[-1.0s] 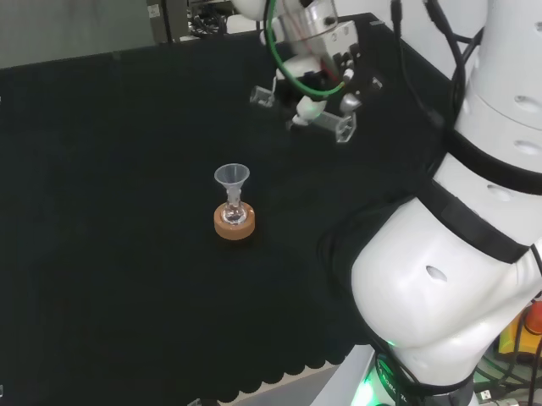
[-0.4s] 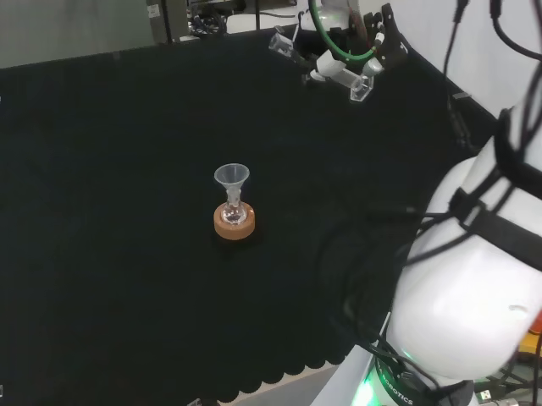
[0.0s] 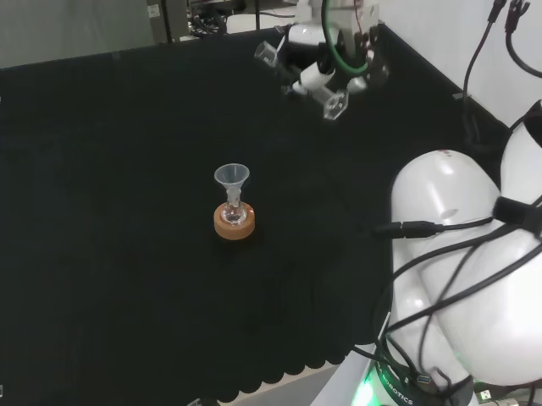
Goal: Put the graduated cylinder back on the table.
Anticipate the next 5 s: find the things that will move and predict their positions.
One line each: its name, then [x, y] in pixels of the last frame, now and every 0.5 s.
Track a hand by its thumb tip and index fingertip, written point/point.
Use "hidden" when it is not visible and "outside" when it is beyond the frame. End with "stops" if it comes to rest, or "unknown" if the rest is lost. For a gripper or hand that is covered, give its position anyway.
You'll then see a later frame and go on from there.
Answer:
clear graduated cylinder: [299, 79] [282, 111] [293, 102] [285, 105] [276, 108] [268, 111] [264, 112] [265, 115] stops
five-fingered robot hand: [285, 89]/[279, 68] [268, 119]/[260, 100] [279, 109]/[275, 90] [271, 111]/[268, 92] [263, 112]/[262, 95] [255, 113]/[255, 98] [251, 115]/[253, 99] [252, 117]/[254, 102] [252, 121]/[253, 105] [256, 122]/[255, 106] [257, 122]/[252, 102]

